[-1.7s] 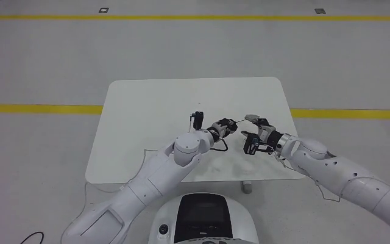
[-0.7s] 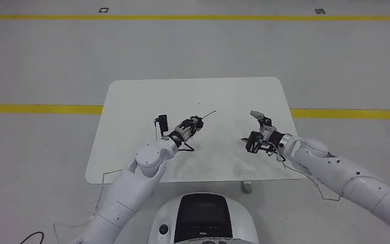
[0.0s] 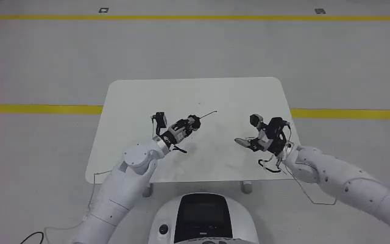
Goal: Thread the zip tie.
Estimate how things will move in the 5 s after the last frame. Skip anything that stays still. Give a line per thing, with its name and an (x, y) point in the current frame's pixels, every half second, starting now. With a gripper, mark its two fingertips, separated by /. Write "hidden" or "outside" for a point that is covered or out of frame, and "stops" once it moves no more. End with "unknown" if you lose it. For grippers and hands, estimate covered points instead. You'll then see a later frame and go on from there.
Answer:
black zip tie: (205, 116) (197, 111) (191, 108) (193, 109) (198, 112) (205, 118) (207, 122) (208, 127) (211, 131) (215, 135) (217, 139)
robot's left gripper: (198, 118)/(198, 118) (190, 113)/(190, 112) (184, 111)/(184, 111) (185, 112)/(185, 112) (188, 114)/(188, 113) (201, 118)/(201, 118) (201, 122)/(201, 122) (200, 127)/(200, 127) (207, 137)/(207, 137) stops
robot's right gripper: (234, 142)/(251, 116) (231, 131)/(249, 113) (231, 122)/(243, 117) (262, 117)/(252, 128) (272, 124)/(254, 134) (259, 126)/(242, 145) (252, 126)/(241, 143) (248, 131)/(241, 146) (245, 131)/(238, 147) (237, 137)/(234, 145) (233, 138)/(231, 144)

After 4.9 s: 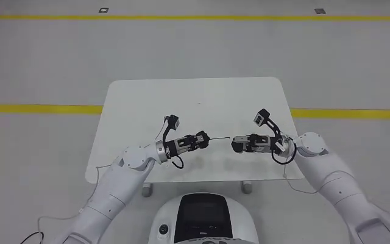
black zip tie: (217, 138) (218, 141) (219, 143) (219, 143) (220, 143) (221, 143) (220, 143) (217, 147) (214, 148) stops
robot's left gripper: (208, 137)/(208, 137) (209, 140)/(209, 140) (210, 142)/(210, 142) (210, 142)/(210, 142) (210, 141)/(210, 141) (205, 146)/(208, 137) (206, 150)/(210, 138) (212, 157)/(214, 142) (214, 158)/(215, 141) stops
robot's right gripper: (234, 138)/(231, 144) (232, 138)/(230, 143) (230, 139)/(229, 143) (230, 141)/(229, 143) (229, 142)/(229, 143) (230, 140)/(230, 140) (230, 138)/(229, 138) (226, 145)/(226, 145) (223, 146)/(222, 147) stops

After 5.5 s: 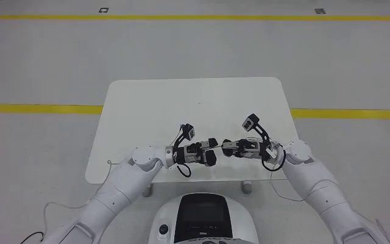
robot's left gripper: (215, 159)/(215, 142) (215, 158)/(214, 141) (215, 158)/(215, 142) (217, 155)/(217, 144) (218, 154)/(218, 145) (219, 153)/(219, 148) (219, 153)/(220, 150) (219, 152)/(220, 151) (220, 153)/(220, 152) (218, 151)/(218, 151) (218, 149)/(218, 149)
robot's right gripper: (221, 146)/(221, 146) (221, 147)/(221, 147) (220, 147)/(220, 148) (220, 148)/(220, 149) (220, 149)/(220, 149) (220, 150)/(220, 150) (219, 151)/(219, 152) (219, 151)/(219, 151) (219, 151)/(218, 152) (226, 141)/(222, 153) (232, 138)/(225, 156)

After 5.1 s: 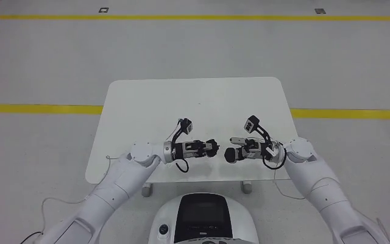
robot's right gripper: (232, 138)/(225, 156) (232, 138)/(225, 156) (242, 135)/(245, 147) (244, 135)/(258, 141) (244, 134)/(262, 136) (244, 146)/(263, 134) (244, 147)/(263, 133) (243, 149)/(262, 137) (246, 144)/(266, 130) (245, 150)/(265, 133) (248, 145)/(266, 130)

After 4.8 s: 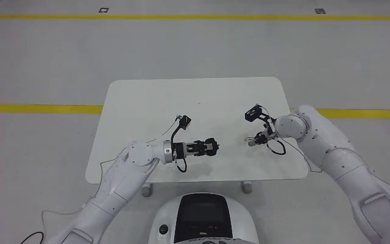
robot's right gripper: (247, 146)/(267, 129) (253, 143)/(259, 137) (256, 143)/(257, 142) (255, 149)/(255, 148) (249, 150)/(249, 150) (251, 146)/(252, 145) (251, 146)/(253, 143) (252, 144)/(252, 144) (252, 141)/(252, 141) stops

